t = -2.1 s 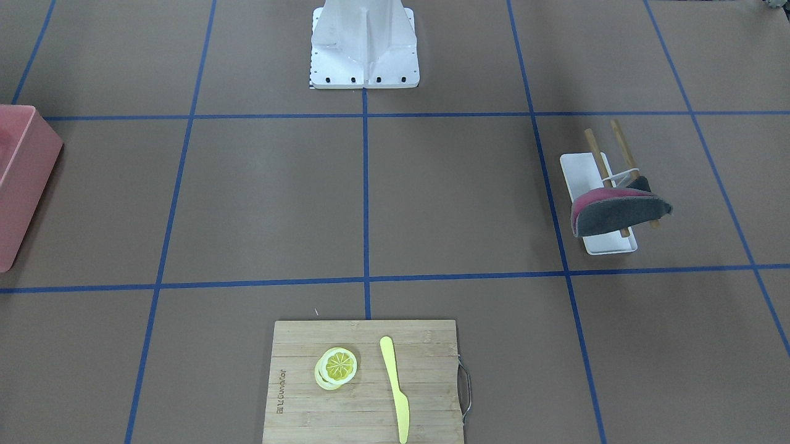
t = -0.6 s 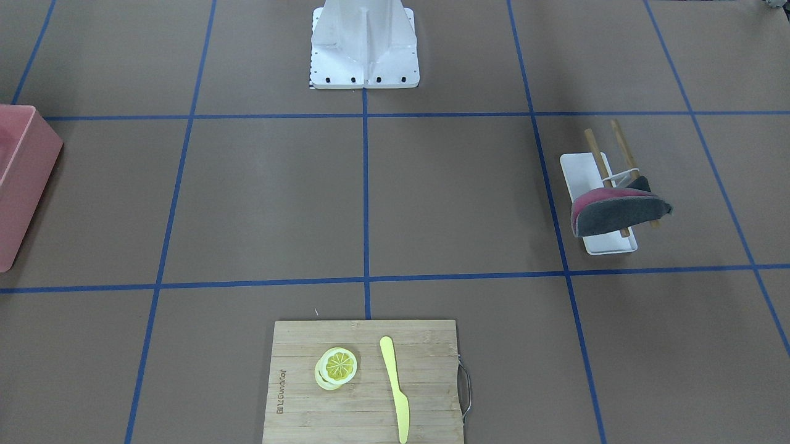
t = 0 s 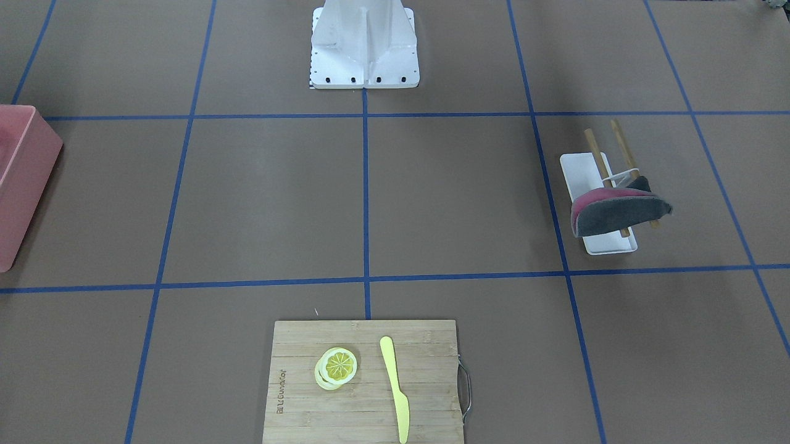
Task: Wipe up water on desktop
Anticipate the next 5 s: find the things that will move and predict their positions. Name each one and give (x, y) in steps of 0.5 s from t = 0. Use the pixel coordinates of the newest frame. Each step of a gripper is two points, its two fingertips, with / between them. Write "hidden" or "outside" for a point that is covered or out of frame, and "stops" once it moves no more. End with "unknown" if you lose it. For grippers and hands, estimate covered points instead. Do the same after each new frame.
grey and pink cloth: (618, 210) (618, 210) (618, 210) (618, 210) (618, 210) (618, 210) (618, 210) (618, 209) (616, 208) (615, 207) (645, 202)
robot's left gripper: outside outside outside outside outside/(773, 186) (731, 195)/(691, 197) (685, 194)/(647, 199) (671, 196)/(636, 202) (663, 201)/(638, 206) (650, 202)/(647, 202) (683, 195)/(680, 196)

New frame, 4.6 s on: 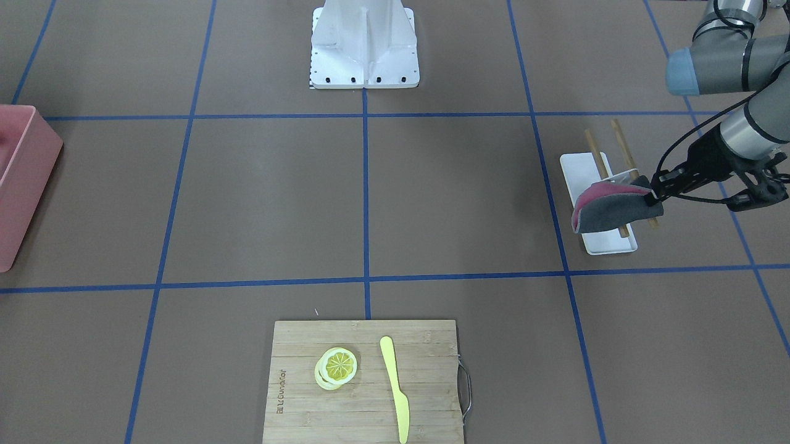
grey and pink cloth: (615, 207) (650, 201) (650, 198) (579, 201) (504, 201) (422, 196) (372, 190) (344, 181) (334, 171) (336, 176) (341, 184)
robot's left gripper: (652, 201)/(649, 201) (689, 193)/(687, 193) (698, 186)/(696, 187) (624, 186)/(622, 188) (520, 186)/(518, 188) (436, 177)/(434, 180) (384, 181)/(382, 183) (358, 165)/(356, 167) (348, 149)/(346, 151) (357, 163)/(354, 165) (357, 167)/(355, 169)
robot's right gripper: outside outside outside (19, 214)/outside (150, 201)/(108, 242) (264, 185)/(229, 224) (325, 159)/(295, 197) (334, 152)/(306, 190) (336, 153)/(307, 190) (337, 149)/(310, 185) (338, 153)/(322, 174)

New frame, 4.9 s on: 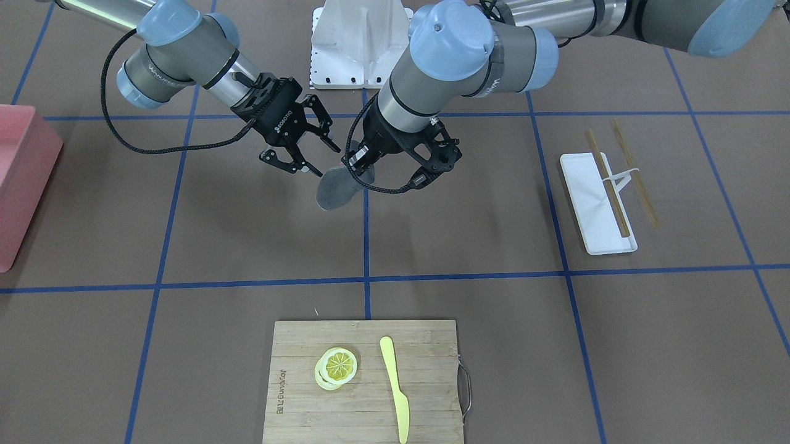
grey and pink cloth: (342, 185) (337, 181) (333, 177) (331, 173) (336, 171) (336, 172) (318, 184) (226, 202) (135, 219) (88, 229) (106, 227)
robot's left gripper: (360, 169)/(357, 171) (351, 161)/(349, 163) (348, 157)/(346, 158) (350, 157)/(347, 159) (355, 161)/(352, 163) (352, 161)/(349, 163) (385, 161)/(356, 173) (461, 178)/(423, 194) (548, 180)/(505, 193) (588, 180)/(547, 195) (620, 184)/(579, 201)
robot's right gripper: (338, 151)/(320, 176) (339, 152)/(321, 175) (341, 148)/(320, 176) (341, 153)/(329, 169) (338, 157)/(335, 162) (338, 157)/(337, 159) (328, 161)/(327, 162) (256, 184)/(255, 185) (129, 205)/(127, 206) (28, 217)/(26, 218) (58, 220)/(56, 221)

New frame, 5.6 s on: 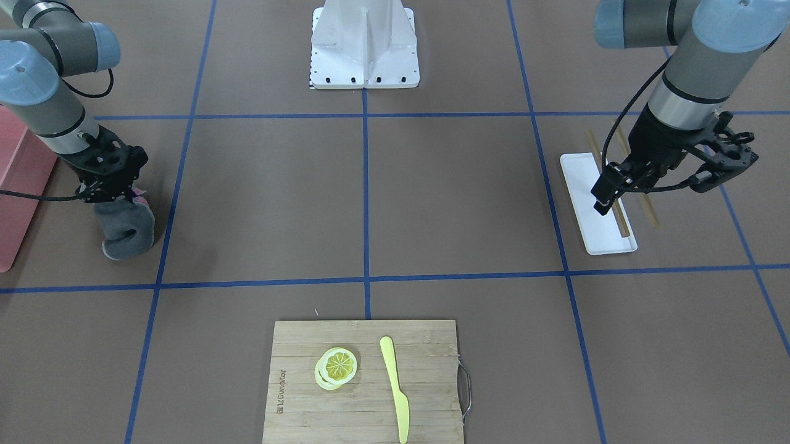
grey and pink cloth: (126, 226) (166, 202) (206, 178) (208, 180) (174, 208) (139, 235) (155, 227) (196, 198) (228, 173) (212, 175) (190, 186)
robot's left gripper: (639, 192)/(599, 211) (645, 195)/(605, 215) (647, 195)/(606, 214) (651, 198)/(610, 217) (653, 199)/(611, 219) (652, 199)/(610, 219) (659, 196)/(618, 217) (720, 179)/(673, 195) outside/(774, 162) outside/(785, 159) outside/(786, 159)
robot's right gripper: (133, 200)/(132, 201) (201, 162)/(200, 164) (241, 132)/(240, 133) (210, 163)/(209, 164) (152, 201)/(150, 202) (129, 221)/(128, 222) (164, 203)/(162, 204) (209, 167)/(208, 169) (238, 141)/(236, 142) (210, 144)/(209, 145) (157, 182)/(156, 183)

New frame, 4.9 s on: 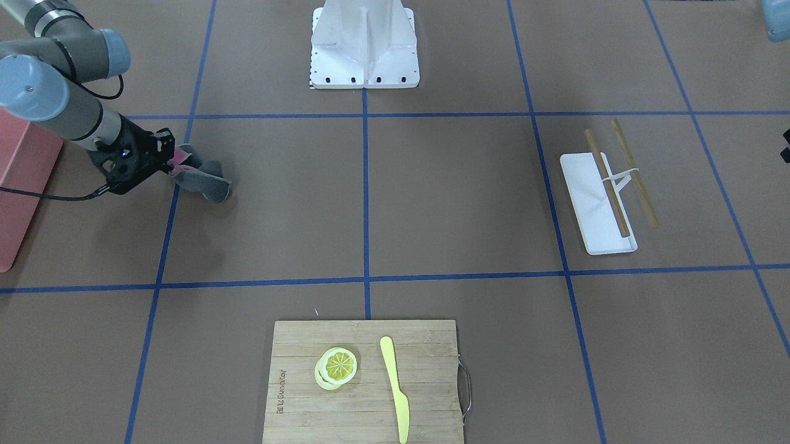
grey and pink cloth: (200, 176) (167, 211) (122, 241) (56, 261) hidden hidden hidden hidden hidden hidden hidden
robot's right gripper: (174, 169)/(173, 170) (125, 207)/(123, 208) (95, 234)/(93, 234) (35, 243)/(34, 244) outside outside outside outside outside outside outside

